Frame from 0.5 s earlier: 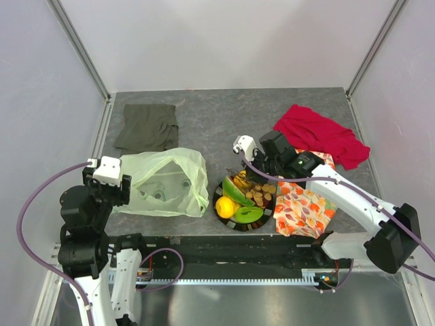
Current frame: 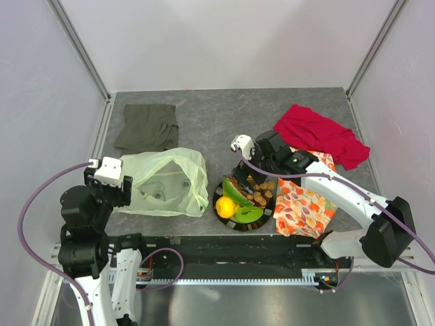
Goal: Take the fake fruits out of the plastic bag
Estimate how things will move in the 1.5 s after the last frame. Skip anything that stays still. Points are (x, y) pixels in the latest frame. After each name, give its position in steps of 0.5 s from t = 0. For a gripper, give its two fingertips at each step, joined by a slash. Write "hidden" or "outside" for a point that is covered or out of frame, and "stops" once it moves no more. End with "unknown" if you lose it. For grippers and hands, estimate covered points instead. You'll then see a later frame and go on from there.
robot's left gripper: (108, 174)/(130, 179) (109, 167)/(138, 175) (128, 151)/(153, 164) (132, 149)/(155, 157)
robot's right gripper: (237, 188)/(248, 170) (260, 146)/(282, 133) (298, 142)/(325, 138) (302, 149)/(329, 146)

